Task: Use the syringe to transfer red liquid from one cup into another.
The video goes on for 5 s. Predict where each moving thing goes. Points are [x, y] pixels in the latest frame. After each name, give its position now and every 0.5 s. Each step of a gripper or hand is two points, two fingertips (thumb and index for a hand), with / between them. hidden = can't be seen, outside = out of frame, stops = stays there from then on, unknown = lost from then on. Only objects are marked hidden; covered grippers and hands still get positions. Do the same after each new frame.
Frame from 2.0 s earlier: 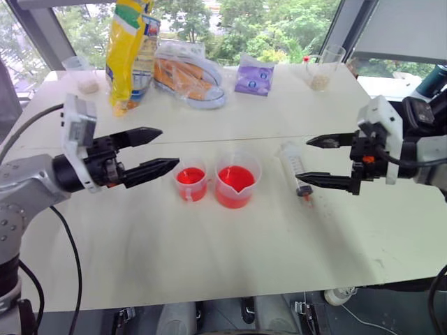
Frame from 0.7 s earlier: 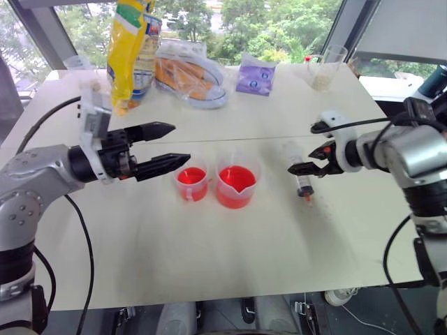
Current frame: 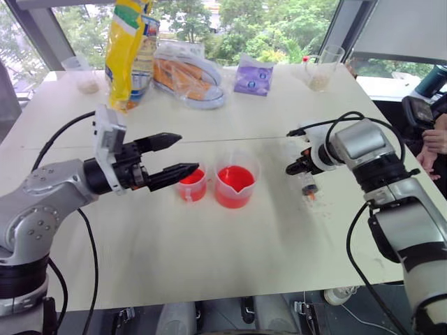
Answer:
clear plastic syringe: [300, 170] [291, 138] [264, 86] [238, 140] [236, 145] [235, 150] [234, 153] [235, 151] [235, 149] [235, 148] [228, 141]
left gripper: [182, 137]/[199, 165] [183, 123]/[200, 151] [194, 102]/[206, 133] [210, 97]/[220, 128] [219, 105]/[228, 129] [228, 114]/[237, 130] [231, 121]/[233, 126] [231, 114]/[234, 118] [230, 111]/[233, 115] [230, 109]/[233, 113] [217, 100]/[229, 124]
right gripper: [302, 163]/[286, 171] [293, 133]/[277, 138] [270, 80]/[246, 87] [243, 136]/[223, 144] [241, 140]/[221, 150] [239, 143]/[220, 155] [238, 145]/[220, 158] [240, 144]/[222, 157] [241, 145]/[222, 158] [241, 145]/[222, 158] [235, 139]/[217, 154]
human hand: [424, 133]/[423, 139] [422, 163]/[437, 181] [430, 165]/[436, 179] [418, 162]/[428, 176] [418, 162]/[429, 177] stops

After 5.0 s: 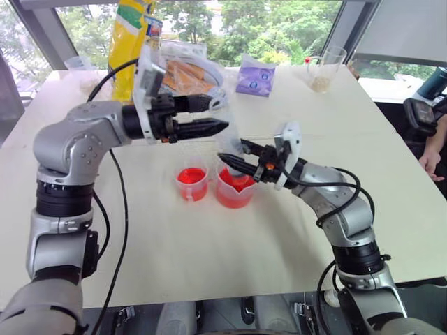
clear plastic syringe: [228, 141] [231, 100] [184, 105] [180, 121] [180, 121] [177, 123] [177, 129] [180, 122] [180, 116] [268, 99] [298, 135]
left gripper: [217, 100]/[229, 124] [166, 94]/[179, 122] [143, 64]/[159, 90] [158, 53]/[173, 73] [175, 68]/[180, 73] [174, 75]/[178, 80] [176, 87]/[180, 91] [175, 85]/[191, 107] [149, 96]/[166, 118] [168, 114]/[183, 140] [173, 126]/[187, 153]
right gripper: [235, 139]/[217, 154] [237, 102]/[215, 116] [190, 101]/[168, 115] [185, 119]/[166, 134] [185, 120]/[166, 135] [182, 119]/[162, 135] [182, 122]/[162, 137] [185, 113]/[164, 128] [185, 107]/[164, 121] [272, 93]/[254, 99] [303, 123]/[284, 130]

